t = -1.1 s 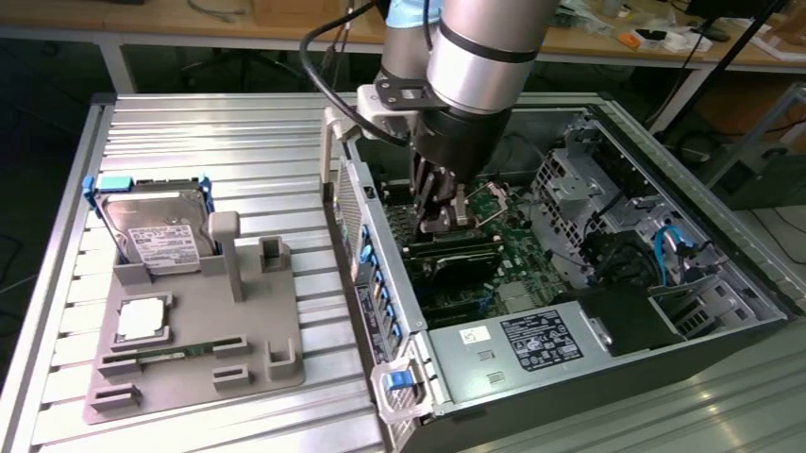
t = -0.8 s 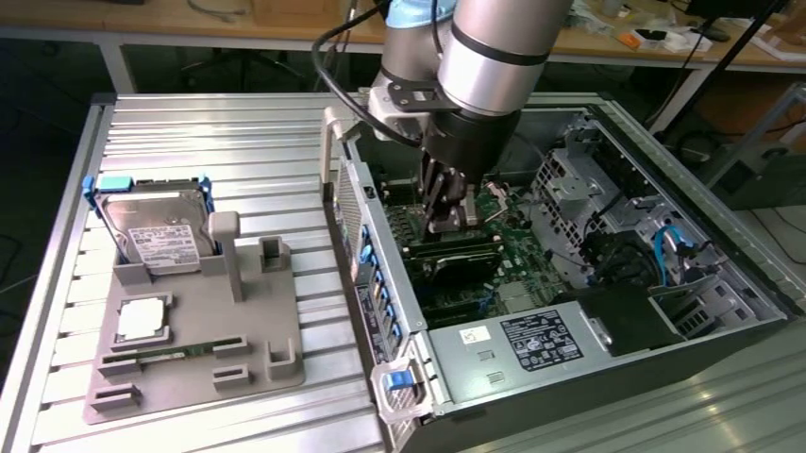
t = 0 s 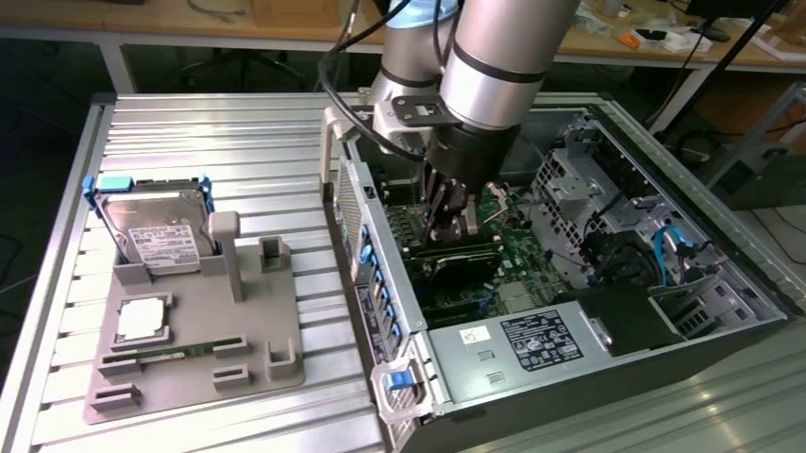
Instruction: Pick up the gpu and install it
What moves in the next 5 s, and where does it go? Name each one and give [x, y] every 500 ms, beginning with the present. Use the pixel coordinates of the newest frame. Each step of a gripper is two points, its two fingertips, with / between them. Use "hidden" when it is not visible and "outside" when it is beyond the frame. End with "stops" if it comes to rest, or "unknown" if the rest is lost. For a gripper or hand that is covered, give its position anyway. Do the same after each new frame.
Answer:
gripper: [428, 243]/[429, 244] [420, 246]/[420, 246] [411, 251]/[411, 252] [409, 254]/[409, 254] [408, 258]/[408, 258] [407, 260]/[407, 260] [410, 249]/[410, 249] [416, 246]/[416, 247] [431, 246]/[431, 247] [450, 249]/[450, 249] [461, 252]/[461, 253]

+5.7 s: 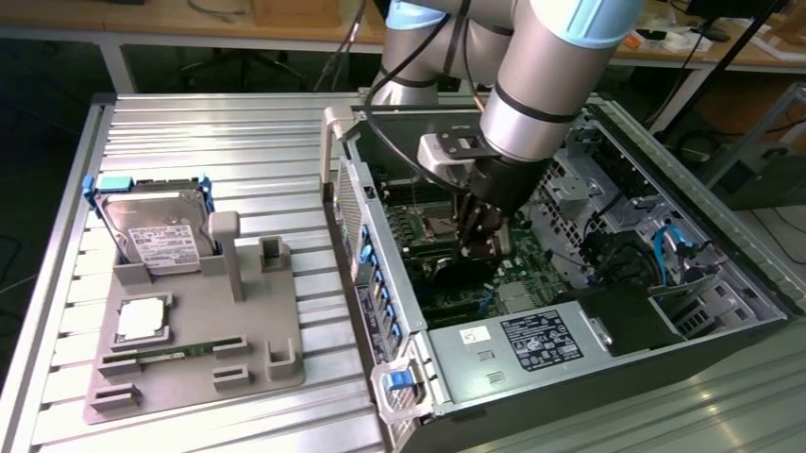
gripper: [459, 258]/[459, 258] [458, 259]/[458, 260] [458, 258]/[458, 258] [454, 256]/[454, 257] [443, 257]/[443, 257] [431, 256]/[431, 256] [419, 256]/[419, 256] [409, 254]/[409, 254] [405, 244]/[405, 244] [400, 242]/[400, 242] [397, 243]/[397, 243]

